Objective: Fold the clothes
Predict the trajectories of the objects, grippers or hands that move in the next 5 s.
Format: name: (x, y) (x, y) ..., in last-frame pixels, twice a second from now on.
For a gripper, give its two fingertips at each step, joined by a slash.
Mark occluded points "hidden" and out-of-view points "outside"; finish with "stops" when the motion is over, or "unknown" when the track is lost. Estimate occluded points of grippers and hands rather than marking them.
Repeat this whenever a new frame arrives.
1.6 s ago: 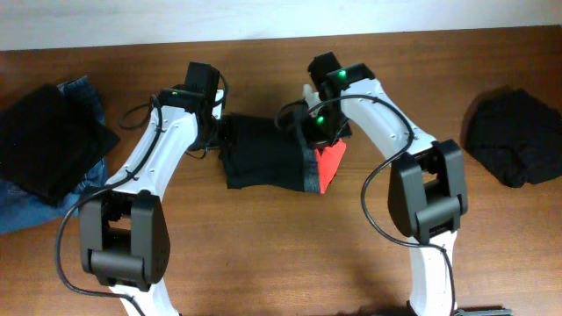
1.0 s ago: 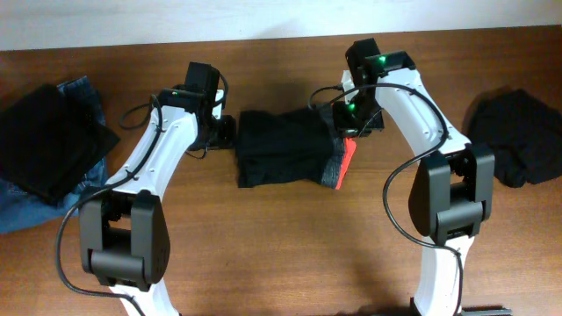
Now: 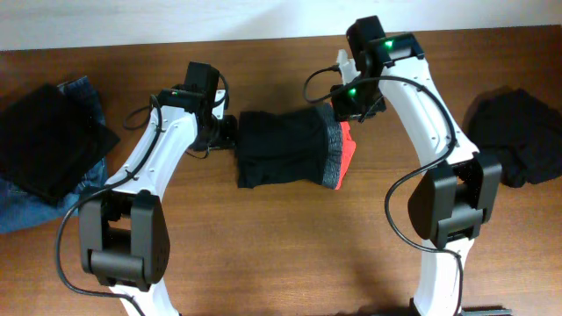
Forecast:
black shorts with grey and red waistband: (294, 147) (297, 147) (300, 147) (302, 147) (301, 147) (301, 147) (301, 147) (301, 148) (298, 150) (262, 148) (244, 147)
robot's left gripper: (214, 142)/(235, 140) (252, 137)/(270, 138) (249, 168)/(266, 169) (243, 169)/(263, 170) (226, 138)/(251, 139) (234, 129)/(262, 128) (248, 142)/(268, 140) (259, 142)/(259, 142) (257, 143)/(257, 143) (199, 144)/(199, 144) (193, 146)/(205, 139)
robot's right gripper: (336, 119)/(346, 117) (321, 124)/(330, 122) (328, 136)/(337, 135) (329, 137)/(338, 136) (336, 115)/(349, 113) (337, 119)/(351, 116) (334, 137)/(347, 135) (333, 147)/(345, 145) (328, 147)/(345, 145) (321, 127)/(342, 124) (303, 134)/(331, 127)

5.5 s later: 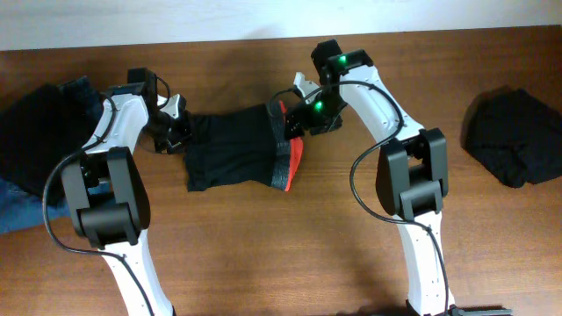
black shorts with grey and red waistband: (244, 147) (238, 149) (237, 152) (243, 161) (245, 165) (246, 167) (246, 167) (252, 154) (270, 153) (266, 151) (264, 151)
robot's left gripper: (193, 144)/(205, 138) (193, 144)/(205, 138) (185, 150)/(198, 145) (174, 119)/(188, 114) (206, 119)/(220, 116) (217, 124)/(228, 122) (218, 143)/(227, 139) (231, 118)/(238, 116) (275, 117)/(283, 119) (228, 105)/(239, 105) (194, 120)/(203, 118)
robot's right gripper: (286, 138)/(310, 133) (274, 144)/(296, 142) (276, 152)/(276, 152) (292, 170)/(294, 170) (271, 168)/(300, 173) (318, 133)/(347, 141) (347, 112)/(380, 117) (348, 116)/(382, 120) (342, 115)/(376, 118) (348, 122)/(351, 121) (323, 156)/(327, 155)

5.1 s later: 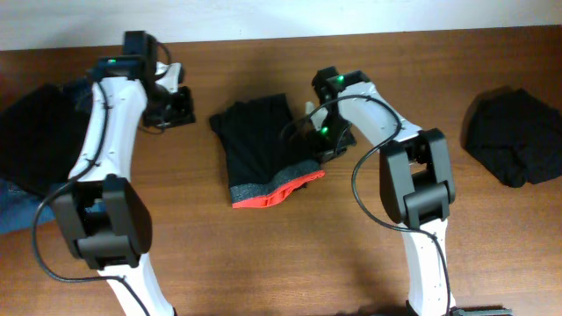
black shorts with grey and red waistband: (264, 151) (239, 154) (224, 155) (226, 154) (229, 154) (239, 142) (250, 133) (249, 133) (249, 132) (254, 132) (260, 131)
robot's left gripper: (184, 121)/(193, 119) (164, 129)/(172, 126) (165, 139)/(173, 136) (162, 164)/(180, 157) (190, 197)/(206, 187) (200, 166)/(214, 156) (193, 149)/(206, 140) (181, 140)/(196, 130) (185, 153)/(201, 139) (208, 142)/(225, 130) (213, 137)/(235, 124)
robot's right gripper: (318, 162)/(322, 161) (273, 179)/(277, 177) (242, 170)/(247, 169) (283, 154)/(290, 153) (289, 134)/(296, 130) (292, 136)/(298, 132) (288, 125)/(294, 121) (283, 108)/(283, 108) (280, 122)/(282, 121) stops

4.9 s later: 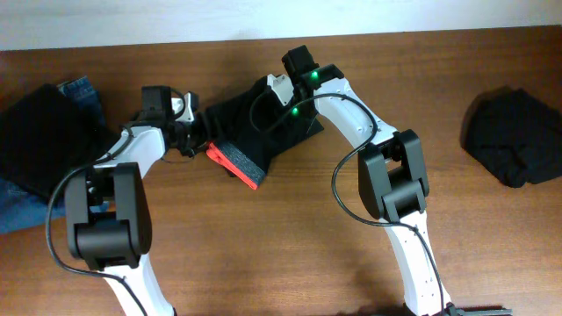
black shorts with grey and red waistband: (260, 131) (261, 131) (254, 128) (211, 115) (156, 105) (91, 111) (62, 121) (48, 137) (44, 148) stops
robot's left gripper: (212, 138)/(232, 124) (219, 134)/(234, 124) (227, 130)/(228, 129) (184, 104)/(186, 103) (132, 97)/(136, 95) (56, 97)/(60, 94) (17, 123)/(20, 120) outside outside outside outside
robot's right gripper: (282, 125)/(283, 124) (282, 126)/(284, 125) (284, 129)/(286, 128) (306, 79)/(309, 78) (336, 67)/(339, 66) (338, 68)/(341, 67) (339, 70)/(342, 69) (339, 72)/(342, 71) stops

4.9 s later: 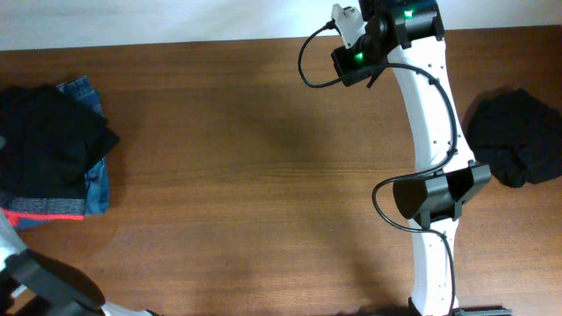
robot's left gripper: outside (10, 136)/(10, 136) outside/(18, 125) (28, 86)/(77, 69) (133, 70)/(180, 69) (135, 91)/(184, 90) (130, 132)/(181, 131) (130, 190)/(182, 189) (137, 210)/(186, 208) stops
robot's right gripper: (340, 75)/(343, 73) (342, 81)/(345, 80) (340, 83)/(347, 79) (340, 70)/(378, 56) (401, 67)/(441, 64) (441, 65)/(485, 70) (436, 115)/(484, 121) (422, 178)/(471, 179) (416, 199)/(465, 199) (414, 198)/(462, 198) (405, 199)/(453, 193)

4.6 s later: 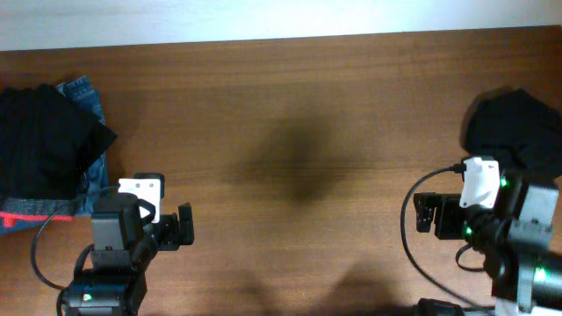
robot's left gripper: (137, 210)/(186, 208) (137, 210)/(186, 208) (137, 210)/(186, 208) (137, 210)/(186, 208) (137, 210)/(186, 208) (137, 210)/(186, 208) (137, 211)/(186, 209) (139, 225)/(187, 223) (136, 204)/(184, 202) (131, 202)/(180, 199) (136, 206)/(184, 203)
robot's right gripper: (415, 197)/(464, 197) (398, 197)/(445, 188) (385, 194)/(432, 181) (406, 188)/(454, 189) stops

